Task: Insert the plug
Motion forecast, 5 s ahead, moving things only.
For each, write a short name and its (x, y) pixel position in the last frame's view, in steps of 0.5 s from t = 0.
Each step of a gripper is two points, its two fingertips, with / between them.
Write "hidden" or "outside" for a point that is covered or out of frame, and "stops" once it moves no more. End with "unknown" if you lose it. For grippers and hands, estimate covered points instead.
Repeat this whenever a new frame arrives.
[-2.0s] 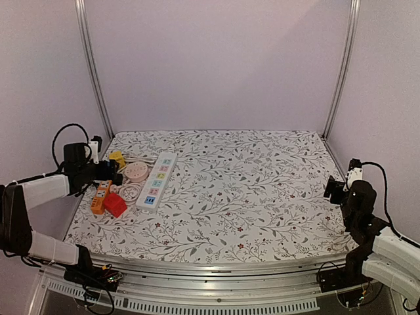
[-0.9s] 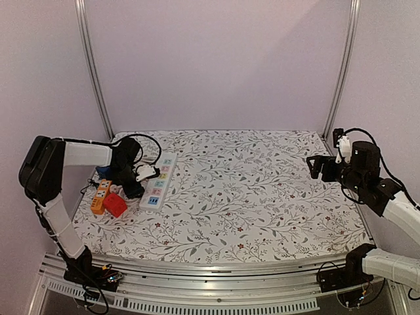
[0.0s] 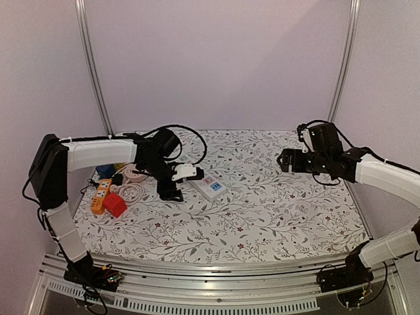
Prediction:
white power strip: (196, 175) (196, 175) (197, 177) (199, 184) (220, 212) (219, 219) stops
red cube plug: (115, 205) (115, 205) (115, 205) (115, 205) (115, 205) (115, 205) (115, 205) (116, 205) (123, 190) (150, 140) (166, 153)
robot's left gripper: (180, 182)/(181, 200) (115, 161)/(126, 177) (116, 163)/(129, 177) (114, 163)/(127, 177) (111, 171)/(124, 187) (108, 191)/(111, 213) (118, 196)/(103, 216) (123, 197)/(111, 214) (125, 188)/(121, 201) (152, 128)/(152, 136) (169, 142)/(165, 151)
robot's right gripper: (277, 160)/(300, 162) (204, 184)/(223, 171) (208, 199)/(225, 185) (223, 210)/(234, 195) (259, 229)/(260, 209) (261, 227)/(255, 208) (258, 219)/(254, 194) (254, 211)/(253, 184) (246, 193)/(253, 165) (210, 137)/(222, 119) (175, 164)/(187, 142)

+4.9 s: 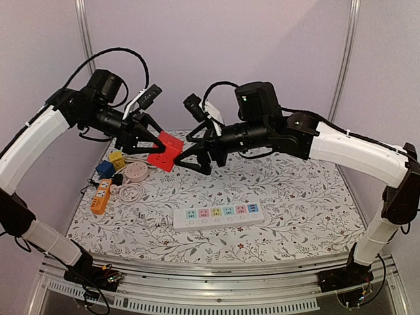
red cube plug: (165, 152) (168, 160) (169, 159) (168, 160) (168, 160) (169, 159) (213, 164) (239, 199) (241, 201) stops
robot's left gripper: (168, 139)/(165, 148) (174, 148)/(169, 159) (174, 147)/(169, 159) (174, 148)/(169, 160) (174, 147)/(169, 159) (174, 147)/(169, 159) (154, 146)/(155, 163) (134, 168)/(141, 179) stops
robot's right gripper: (175, 161)/(187, 139) (172, 165)/(181, 145) (172, 162)/(177, 150) (171, 163)/(176, 151) (171, 165)/(176, 149) (172, 166)/(176, 153) (221, 171)/(223, 158) (247, 208)/(242, 194) (247, 205)/(242, 191) (248, 207)/(243, 193) (248, 209)/(242, 195)

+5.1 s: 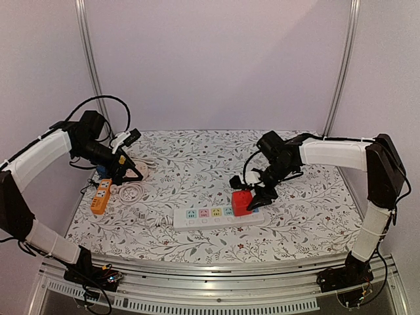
blue cube plug: (106, 169) (106, 169) (106, 169) (106, 169) (106, 169) (106, 169) (106, 169) (111, 158) (123, 136) (161, 146) (189, 180)
robot's left gripper: (134, 166)/(142, 178) (134, 166)/(141, 178) (134, 166)/(141, 178) (134, 166)/(141, 178) (130, 165)/(138, 178) (99, 173)/(112, 182) (95, 167)/(109, 175) (99, 172)/(107, 176) (119, 137)/(124, 144) (162, 146)/(154, 161) (191, 178)/(178, 193)
robot's right gripper: (248, 209)/(243, 195) (246, 210)/(241, 196) (246, 211)/(241, 197) (247, 215)/(241, 194) (242, 206)/(239, 180) (242, 174)/(249, 146) (245, 180)/(254, 154) (245, 179)/(254, 154) (241, 176)/(247, 149) (237, 185)/(230, 141) (208, 204)/(190, 161)

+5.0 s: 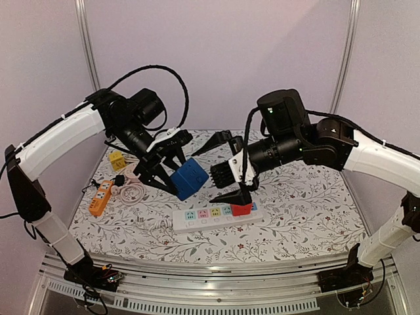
blue cube plug: (189, 179) (190, 186) (189, 194) (193, 196) (202, 198) (211, 204) (213, 202) (213, 204) stops
robot's left gripper: (190, 177)/(178, 192) (193, 186)/(179, 202) (193, 188)/(180, 203) (187, 179)/(173, 201) (131, 155)/(136, 172) (129, 156)/(137, 172) (129, 156)/(137, 172) (129, 156)/(137, 172) (128, 157)/(137, 172) stops
robot's right gripper: (209, 202)/(192, 158) (204, 206)/(184, 168) (197, 203)/(183, 177) (197, 203)/(188, 179) (204, 203)/(201, 185) (216, 209)/(213, 193) (216, 208)/(214, 193) (217, 211)/(215, 196) (217, 209)/(216, 195) (219, 212)/(217, 199) (219, 213)/(217, 199)

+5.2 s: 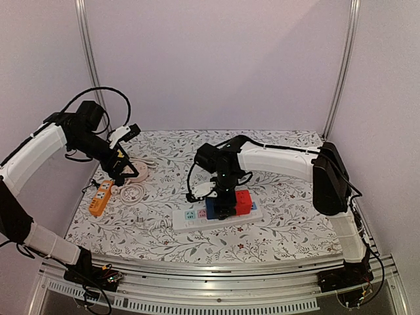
yellow cube plug: (117, 160) (117, 160) (117, 160) (117, 160) (114, 161) (118, 156) (136, 156) (151, 189) (157, 196) (163, 199) (203, 183)
robot's left gripper: (128, 160)/(137, 175) (101, 156)/(115, 166) (100, 155)/(119, 152) (105, 157)/(123, 152) (111, 161)/(121, 158) (108, 145)/(119, 144) (141, 148)/(141, 160) (163, 182)/(152, 197) (167, 187)/(153, 203) (170, 187)/(156, 205) (152, 183)/(151, 205)
robot's right gripper: (221, 218)/(218, 196) (208, 199)/(209, 171) (211, 191)/(216, 162) (212, 191)/(219, 162) (208, 193)/(216, 165) (213, 187)/(220, 158) (223, 197)/(215, 155) (181, 205)/(160, 163) (169, 214)/(142, 183) (160, 209)/(146, 188) (208, 197)/(205, 175)

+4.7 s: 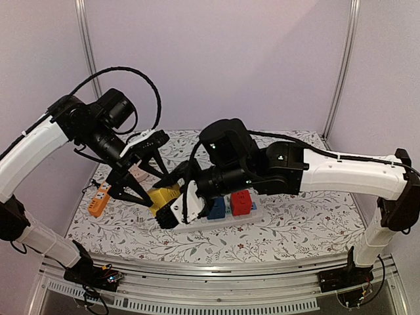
white power strip: (218, 217) (218, 217) (218, 217) (230, 211) (240, 208) (245, 207) stops
red cube plug: (241, 203) (241, 203) (241, 203) (252, 195) (263, 193) (268, 192) stops
blue cube plug: (215, 206) (215, 206) (215, 206) (229, 200) (240, 197) (244, 196) stops
yellow cube plug: (165, 199) (222, 175) (256, 166) (259, 167) (262, 165) (244, 168) (219, 185) (219, 198) stops
robot's left gripper: (168, 178)/(152, 204) (153, 196)/(152, 220) (170, 208)/(170, 231) (182, 217)/(179, 230) (196, 210)/(192, 224) (183, 183)/(179, 207) (149, 192)/(151, 215) (141, 190)/(148, 211) stops
robot's right gripper: (168, 209)/(155, 187) (230, 181)/(233, 160) (255, 173)/(264, 156) (259, 175)/(268, 158) (265, 178)/(273, 161) (244, 169)/(247, 152) (216, 190)/(213, 175) (221, 206)/(216, 193) stops

